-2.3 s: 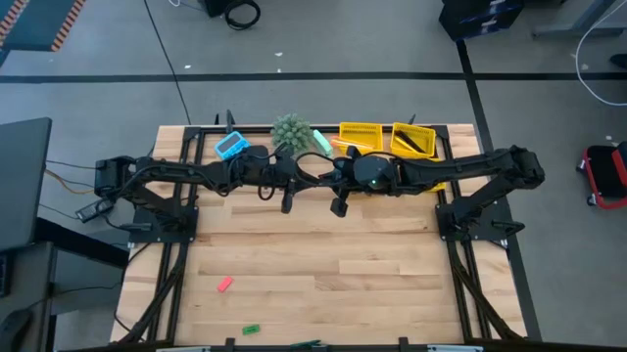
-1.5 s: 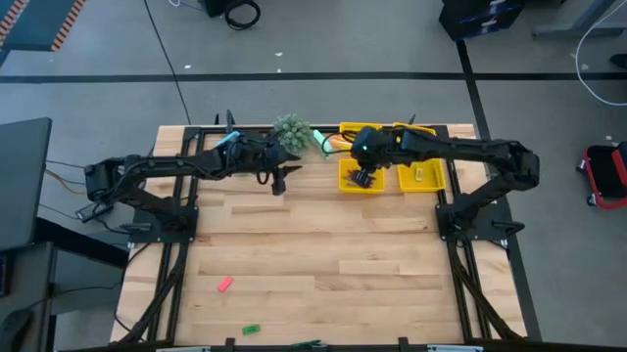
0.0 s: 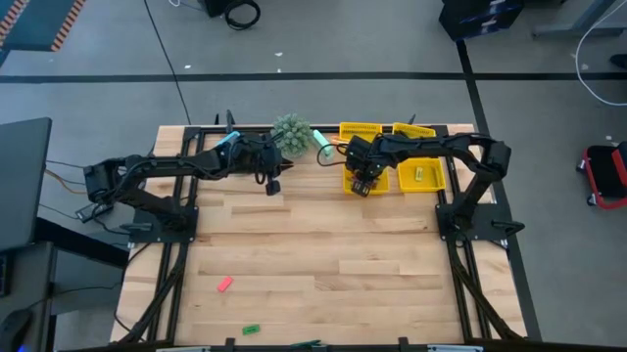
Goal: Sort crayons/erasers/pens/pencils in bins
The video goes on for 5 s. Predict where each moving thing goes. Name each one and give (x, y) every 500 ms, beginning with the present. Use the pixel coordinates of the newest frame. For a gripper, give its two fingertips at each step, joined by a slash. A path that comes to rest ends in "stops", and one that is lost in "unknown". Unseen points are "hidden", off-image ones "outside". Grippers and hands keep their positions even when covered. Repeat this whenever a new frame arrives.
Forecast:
robot's left gripper: (293, 163)/(293, 166) (291, 166)/(291, 168) (286, 171)/(286, 174) (282, 185)/(283, 192) (248, 214)/(250, 221) (227, 247)/(231, 254) (218, 270)/(224, 276) (222, 283)/(228, 292) (220, 281)/(229, 292) (223, 282)/(226, 288) (264, 275)/(265, 279)
robot's right gripper: (361, 179)/(362, 177) (359, 177)/(360, 175) (354, 170)/(358, 164) (340, 200)/(344, 193) (309, 221)/(311, 212) (311, 226)/(312, 216) (311, 233)/(312, 224) (314, 235)/(315, 225) (320, 247)/(321, 237) (321, 247)/(322, 237) (329, 246)/(330, 237)

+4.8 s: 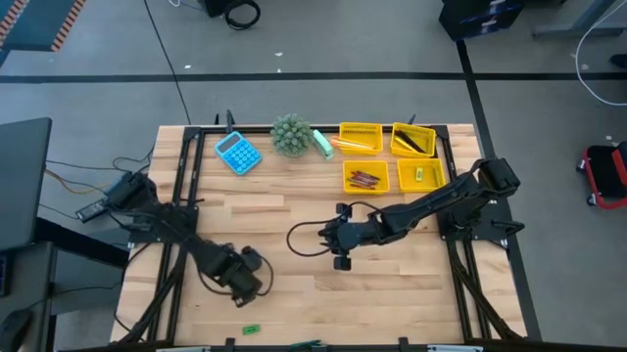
pink eraser: hidden (294, 266) (327, 220) (330, 211) (334, 204) (336, 204) (337, 203) (338, 204) (339, 204) hidden hidden
robot's left gripper: (241, 278)/(242, 282) (297, 264)/(297, 269) (328, 216)/(328, 221) (332, 207)/(332, 212) (334, 200)/(334, 205) (336, 202)/(336, 207) (335, 199)/(335, 205) (335, 200)/(335, 205) (336, 203)/(335, 208) (336, 203)/(335, 208) (328, 184)/(328, 189)
robot's right gripper: (321, 244)/(322, 234) (343, 258)/(344, 248) (343, 233)/(348, 227) (337, 206)/(345, 202) (334, 210)/(344, 204) (334, 206)/(344, 201) (336, 206)/(346, 200) (337, 204)/(344, 200) (338, 204)/(343, 201) (345, 204)/(346, 203) (383, 199)/(384, 199)

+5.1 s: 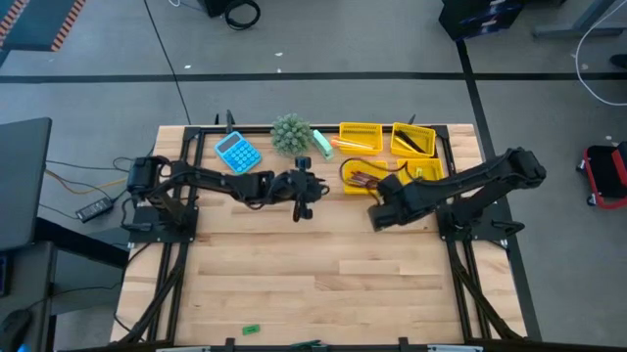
robot's left gripper: (325, 180)/(325, 186) (329, 187)/(329, 192) (314, 180)/(314, 184) (308, 186)/(308, 189) stops
robot's right gripper: (391, 196)/(392, 195) (419, 182)/(420, 181) (424, 178)/(425, 177) (424, 175)/(426, 174) (426, 177)/(428, 177) (422, 177)/(426, 176) (410, 169)/(419, 167) (403, 153)/(410, 148) (402, 152)/(409, 148) (409, 156)/(416, 151) (408, 154)/(415, 153)

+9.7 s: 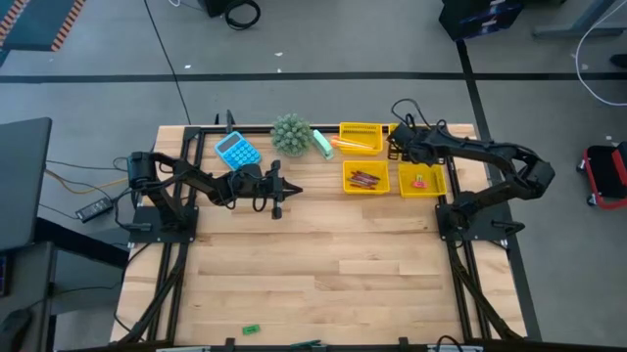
robot's left gripper: (303, 190)/(303, 191) (303, 190)/(303, 191) (303, 190)/(303, 191) (303, 190)/(303, 190) (294, 203)/(294, 204) (262, 246)/(262, 248) (251, 286)/(250, 289) (261, 320)/(260, 325) (253, 325)/(256, 343) (250, 324)/(253, 338) (247, 322)/(249, 331)
robot's right gripper: (411, 155)/(416, 155) (415, 153)/(420, 154) (414, 152)/(420, 152) (393, 163)/(397, 160) (358, 175)/(362, 170) (333, 213)/(334, 207) (330, 235)/(329, 229) (333, 266)/(330, 259) (337, 273)/(335, 267) stops

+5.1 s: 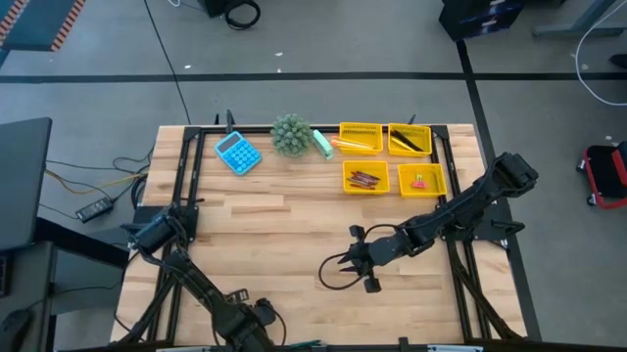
robot's left gripper: (247, 322)/(249, 330) (250, 321)/(252, 327) (266, 307)/(268, 313) (290, 277)/(291, 283) (313, 233)/(314, 239) (317, 224)/(317, 231) (314, 223)/(315, 235) (312, 211)/(312, 220) (302, 198)/(302, 203) (309, 187)/(310, 190) (291, 175)/(292, 176)
robot's right gripper: (340, 271)/(339, 264) (340, 269)/(339, 263) (342, 270)/(341, 263) (364, 259)/(364, 253) (382, 242)/(383, 236) (384, 240)/(386, 234) (384, 239)/(386, 233) (387, 238)/(388, 232) (386, 226)/(388, 220) (357, 223)/(359, 217) (322, 226)/(323, 219)

